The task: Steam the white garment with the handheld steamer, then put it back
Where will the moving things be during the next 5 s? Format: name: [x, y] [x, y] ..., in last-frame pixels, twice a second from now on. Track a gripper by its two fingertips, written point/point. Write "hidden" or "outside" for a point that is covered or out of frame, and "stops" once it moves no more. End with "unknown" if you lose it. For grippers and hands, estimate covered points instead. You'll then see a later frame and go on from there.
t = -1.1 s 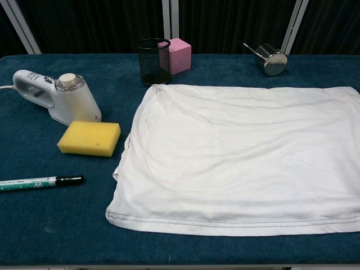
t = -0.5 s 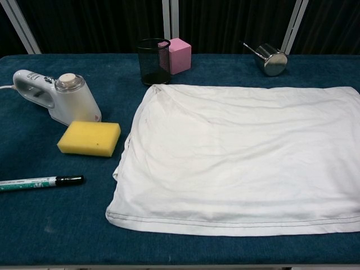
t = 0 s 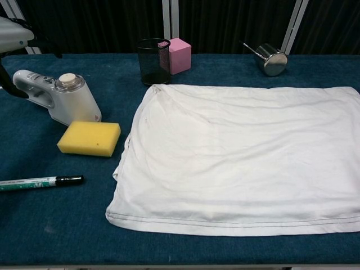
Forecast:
white handheld steamer: [61, 97] [61, 97] [60, 98] [58, 100] [55, 102] [63, 82] [135, 88] [188, 112] [183, 113] [151, 94] [178, 123]
left gripper: [27, 97]/[60, 57] [34, 104]/[58, 76] [39, 113]/[57, 87] [43, 119]/[54, 97] [42, 119]/[47, 106] [55, 102]/[58, 90] [119, 103]/[124, 92] [167, 121]/[174, 110] [165, 124]/[172, 114] [141, 110]/[145, 100] [161, 137]/[168, 126]

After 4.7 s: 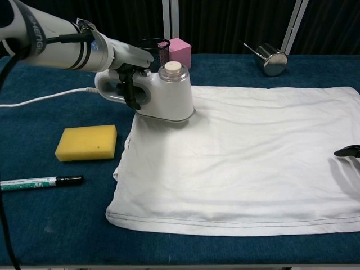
white handheld steamer: [150, 92] [197, 145] [177, 125] [123, 97] [179, 118] [185, 114] [137, 95] [89, 85] [62, 85] [61, 91] [61, 91]
left gripper: [139, 109]/[143, 99] [176, 156]/[184, 145] [160, 140]/[166, 128] [112, 113]/[117, 103] [163, 133]/[169, 122] [170, 129]/[175, 118] [129, 114]/[133, 104] [85, 106]/[87, 96] [56, 106]/[63, 87] [52, 113]/[66, 79] outside
right gripper: [334, 154]/[335, 152] [335, 155]/[336, 153] [335, 154]/[336, 152] [335, 152]/[336, 151] [335, 153]/[336, 152] [340, 153]/[341, 151] [341, 152]/[342, 150] [350, 139]/[351, 137] [356, 129]/[357, 127] outside outside

